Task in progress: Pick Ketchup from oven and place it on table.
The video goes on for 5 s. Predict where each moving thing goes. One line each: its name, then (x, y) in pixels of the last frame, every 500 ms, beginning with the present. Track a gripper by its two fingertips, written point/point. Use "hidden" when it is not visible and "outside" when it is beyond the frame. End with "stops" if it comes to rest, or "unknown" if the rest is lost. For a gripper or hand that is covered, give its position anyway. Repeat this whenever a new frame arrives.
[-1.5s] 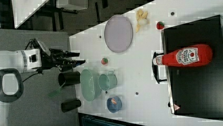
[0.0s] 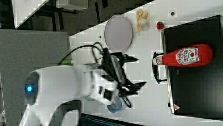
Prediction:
red plush ketchup bottle: (186, 57) (186, 57) (187, 57) (188, 58) (183, 58) (141, 55) (100, 52) (78, 54) (107, 67) (128, 68) (135, 70)
black robot gripper: (138, 60)/(147, 82) (162, 52)/(169, 77) (170, 52)/(175, 74) (178, 52)/(182, 72) (178, 51)/(182, 69) (139, 49)/(145, 64) (99, 47)/(107, 59) (79, 49)/(87, 59) (108, 64)/(114, 71) (128, 67)/(134, 74) (113, 60)/(121, 69)

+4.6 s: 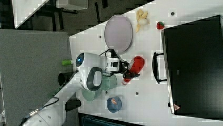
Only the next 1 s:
black robot gripper: (134, 68)/(140, 75) (105, 57)/(113, 66) (75, 46)/(86, 58)

